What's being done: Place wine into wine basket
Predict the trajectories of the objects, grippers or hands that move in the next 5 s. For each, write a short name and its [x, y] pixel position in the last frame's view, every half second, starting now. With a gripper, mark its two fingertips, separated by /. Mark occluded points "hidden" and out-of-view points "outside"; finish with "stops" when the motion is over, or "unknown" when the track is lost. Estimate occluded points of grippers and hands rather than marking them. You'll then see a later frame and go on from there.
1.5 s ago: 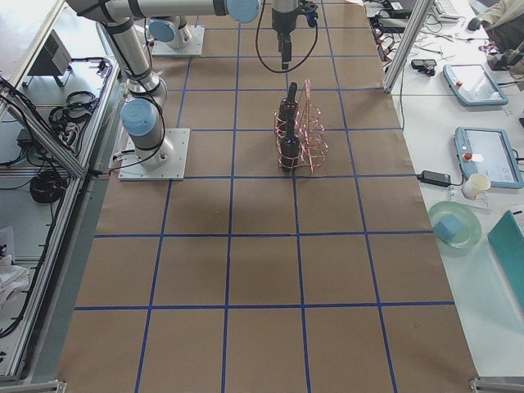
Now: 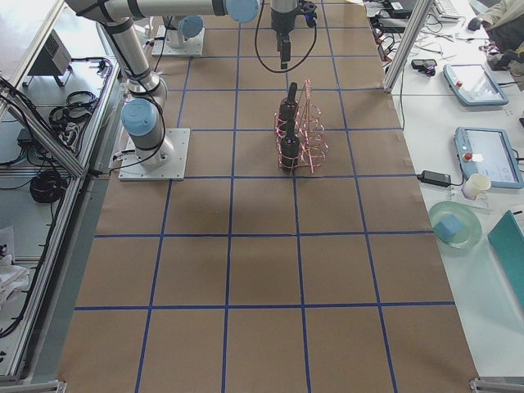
robot's left gripper: outside outside outside outside outside outside outside outside outside [253, 3]/[255, 7] [253, 8]/[255, 11]
robot's right gripper: [280, 54]/[283, 71] [281, 53]/[283, 70] [281, 53]/[284, 70] [282, 53]/[285, 70] [282, 53]/[284, 70] [282, 54]/[285, 70] [282, 54]/[285, 71] [283, 54]/[285, 71] [282, 52]/[284, 69] [279, 45]/[281, 62] [277, 43]/[279, 60]

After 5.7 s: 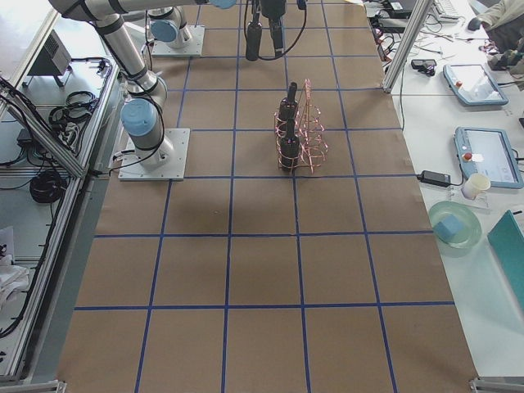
robot's left gripper: [253, 14]/[256, 18] [253, 16]/[256, 20] [253, 10]/[260, 19] outside outside outside stops
robot's right gripper: [276, 42]/[279, 59] [276, 42]/[278, 59] [275, 43]/[277, 60] [275, 40]/[274, 57] [272, 28]/[267, 43] [270, 22]/[264, 35] [265, 12]/[259, 24] [259, 9]/[254, 21] [254, 12]/[249, 24] [251, 16]/[247, 27] [250, 19]/[247, 26]

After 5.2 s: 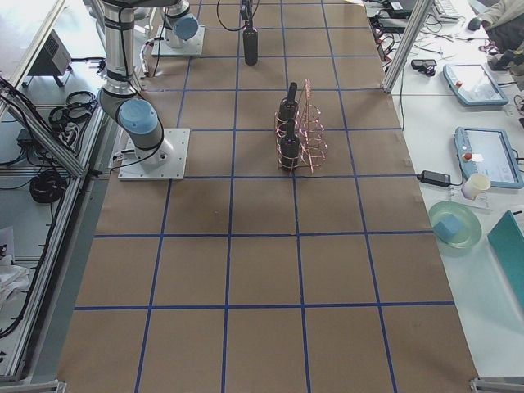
dark wine bottle: [251, 43] [251, 36] [252, 30] [256, 36] [260, 42] [264, 52] [266, 63] [269, 74] [278, 86] [287, 97] [295, 108]
robot's right gripper: [249, 20]/[247, 25] [249, 19]/[247, 23] [249, 8]/[248, 12] [255, 8]/[253, 12] [262, 16]/[260, 21] [258, 20]/[257, 25] [262, 28]/[261, 34] [270, 48]/[269, 54] [280, 70]/[279, 76] [292, 78]/[291, 85] [296, 82]/[296, 89]

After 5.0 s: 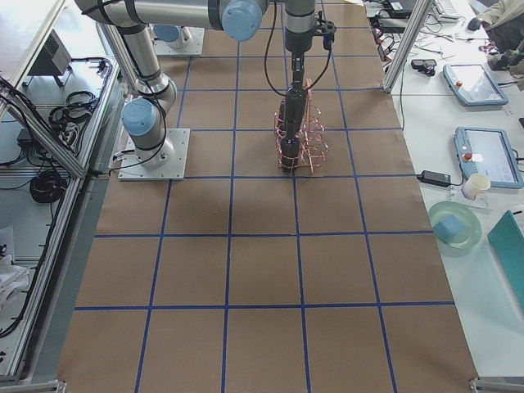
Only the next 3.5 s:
dark wine bottle: [295, 108] [294, 111] [293, 115] [291, 118] [290, 121] [289, 124] stops
robot's right gripper: [296, 82]/[296, 89] [295, 87]/[295, 94] [294, 91]/[294, 98] [294, 97]/[293, 104] [292, 101]/[291, 108] [292, 106]/[291, 113] [294, 101]/[293, 112] [296, 78]/[294, 93]

